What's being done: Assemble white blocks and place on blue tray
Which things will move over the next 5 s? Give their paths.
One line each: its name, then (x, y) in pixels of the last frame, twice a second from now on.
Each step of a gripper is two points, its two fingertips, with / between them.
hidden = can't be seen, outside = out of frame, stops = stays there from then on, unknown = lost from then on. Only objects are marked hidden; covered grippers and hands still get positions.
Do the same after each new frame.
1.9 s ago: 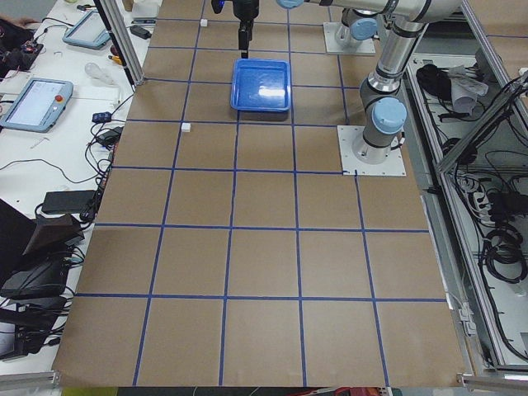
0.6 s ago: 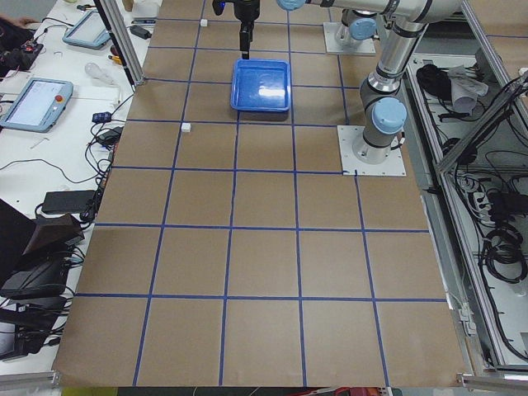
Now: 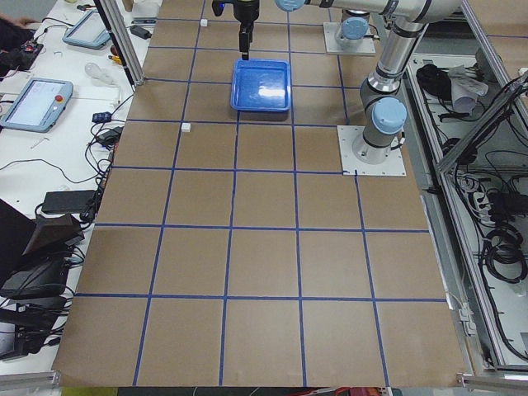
white block: (186, 127) (186, 127) (186, 127) (186, 127) (186, 127) (187, 126) (190, 123) (209, 105) (230, 90) (246, 87) (260, 85)
robot's left gripper: (246, 62)/(249, 45) (220, 83)/(224, 66) (183, 110)/(188, 94) (176, 128)/(181, 113) (181, 135)/(185, 122) (183, 135)/(187, 123) (189, 131)/(190, 125) (206, 111)/(207, 105) (236, 87)/(236, 81) (251, 86)/(251, 80) (260, 90)/(260, 85)
robot's right gripper: outside outside (212, 5)/(197, 0) (210, 19)/(194, 16) (210, 22)/(194, 20) (210, 22)/(194, 19) (210, 23)/(195, 20) (211, 25)/(197, 23) (212, 26)/(198, 24) (208, 26)/(201, 25) (205, 22)/(198, 22)

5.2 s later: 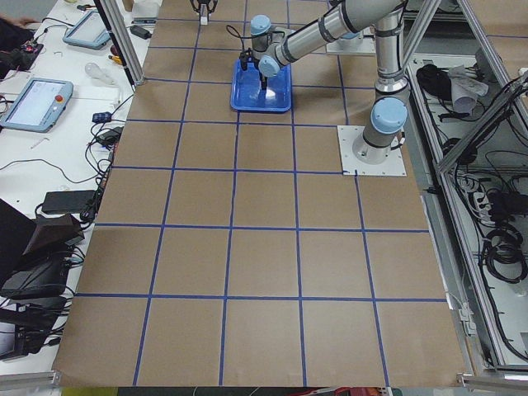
white block: (204, 21) (227, 28) (243, 34) hidden hidden hidden hidden hidden hidden hidden hidden
robot's right gripper: (207, 24)/(200, 23) (230, 36)/(223, 37) (252, 46)/(245, 48) (261, 54)/(254, 56) (271, 70)/(264, 71) (271, 75)/(264, 75) (266, 78)/(259, 78) (267, 81)/(260, 81) (268, 82)/(261, 82) (271, 82)/(260, 82) (270, 73)/(252, 72)

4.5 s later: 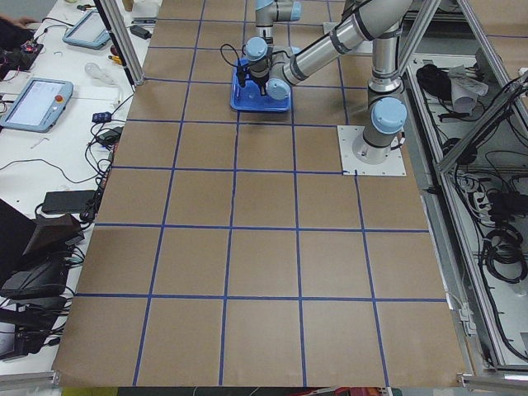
robot's right gripper: (270, 82)/(260, 82) (271, 74)/(252, 73) (267, 54)/(248, 50) (267, 30)/(248, 26) (267, 8)/(249, 1) outside outside outside outside outside outside

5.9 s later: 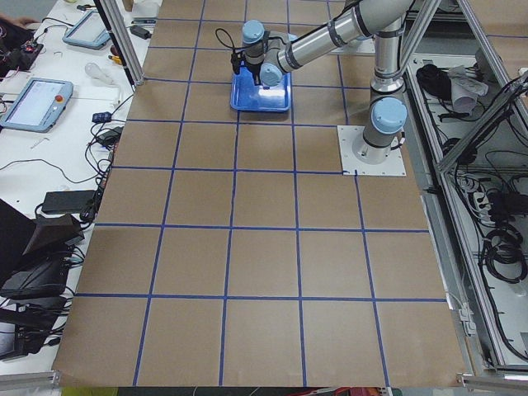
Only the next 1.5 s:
robot's left gripper: (256, 85)/(256, 85) (241, 80)/(241, 80) (234, 72)/(234, 70) (240, 60)/(243, 46)

